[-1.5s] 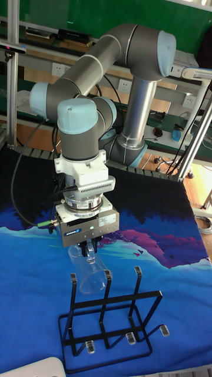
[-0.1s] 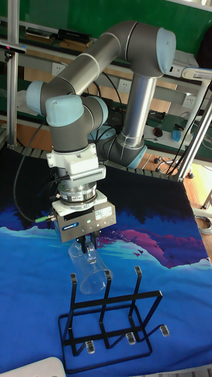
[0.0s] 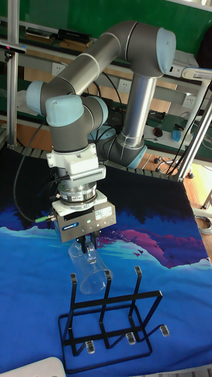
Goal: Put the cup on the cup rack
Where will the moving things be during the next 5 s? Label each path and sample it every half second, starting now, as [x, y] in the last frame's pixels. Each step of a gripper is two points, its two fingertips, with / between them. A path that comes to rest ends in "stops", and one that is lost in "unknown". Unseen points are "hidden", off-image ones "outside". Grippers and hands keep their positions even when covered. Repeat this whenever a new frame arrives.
black two-finger gripper: [84, 253]/[96, 249] [85, 253]/[96, 249] [86, 253]/[97, 249] [87, 254]/[97, 249] [85, 252]/[96, 247] [84, 250]/[95, 245] [84, 250]/[95, 245] [84, 250]/[95, 245] [86, 251]/[97, 246] [88, 251]/[99, 246] [89, 253]/[99, 248]

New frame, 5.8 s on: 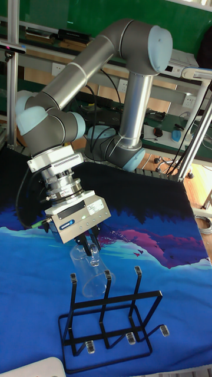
clear plastic cup with handle: [92, 270] [93, 269] [93, 269] [93, 268] [94, 265] [95, 263] [95, 261] [95, 260] [94, 259] [90, 259] [85, 257]
black two-finger gripper: [90, 255]/[100, 250] [90, 256]/[100, 251] [91, 256]/[101, 251] [91, 256]/[101, 252] [92, 254]/[102, 250] [93, 252]/[103, 248] [93, 250]/[104, 246] [94, 248]/[104, 245] [93, 247]/[104, 244] [89, 246]/[100, 244] [84, 244]/[95, 242]

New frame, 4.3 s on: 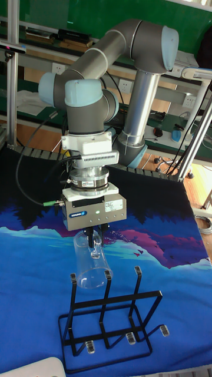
clear plastic cup with handle: [92, 260] [87, 258] [81, 255] [78, 252] [82, 248] [86, 243] [82, 245] [77, 249] [68, 259] [68, 269] [70, 276]
black two-finger gripper: [91, 247]/[102, 245] [86, 245]/[97, 243] [81, 242]/[92, 241] [77, 239]/[89, 238] [80, 234]/[92, 233] [83, 229]/[95, 228] [79, 230]/[91, 229] [73, 232]/[86, 231] [66, 242]/[79, 241] [65, 251]/[79, 250] [69, 261]/[82, 259]

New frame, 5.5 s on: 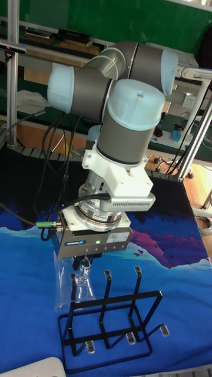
black two-finger gripper: [76, 270]/[88, 267] [75, 268]/[87, 266] [74, 267]/[86, 264] [74, 266]/[85, 262] [74, 266]/[85, 261] [77, 267]/[87, 262] [80, 268]/[89, 261] [81, 267]/[91, 260] [85, 267]/[94, 260] [88, 268]/[97, 261] [92, 268]/[100, 261]

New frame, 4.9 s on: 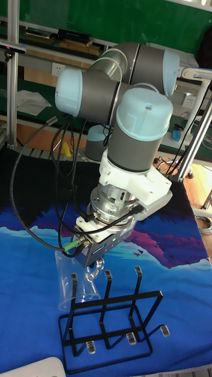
clear plastic cup with handle: [77, 279] [79, 279] [81, 279] [81, 280] [81, 282] [81, 282] [79, 283] [77, 282] [77, 282] [76, 282] [79, 280]
black metal cup rack: [110, 323] [110, 323] [110, 323] [110, 325] [111, 326] [112, 326] [112, 326] [112, 326] [112, 326] [112, 326] [114, 325]
black two-finger gripper: [91, 268]/[99, 261] [94, 270]/[102, 263] [97, 273]/[105, 265] [98, 275]/[106, 267] [98, 277]/[105, 269] [98, 278]/[106, 269] [94, 275]/[102, 268] [92, 273]/[101, 267] [91, 272]/[101, 266] [90, 271]/[100, 266] [93, 270]/[103, 265]

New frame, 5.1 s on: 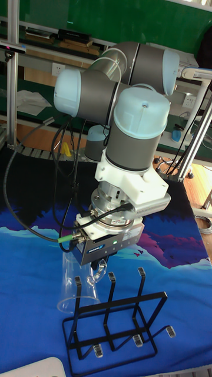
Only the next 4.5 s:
clear plastic cup with handle: [79, 280] [79, 280] [78, 280] [78, 280] [77, 279] [77, 278] [79, 275] [80, 274] stops
black two-finger gripper: [94, 270]/[104, 264] [93, 269]/[104, 264] [93, 269]/[104, 265] [92, 269]/[104, 265] [91, 268]/[103, 264] [91, 267]/[102, 263] [92, 263]/[103, 258] [93, 261]/[103, 256] stops

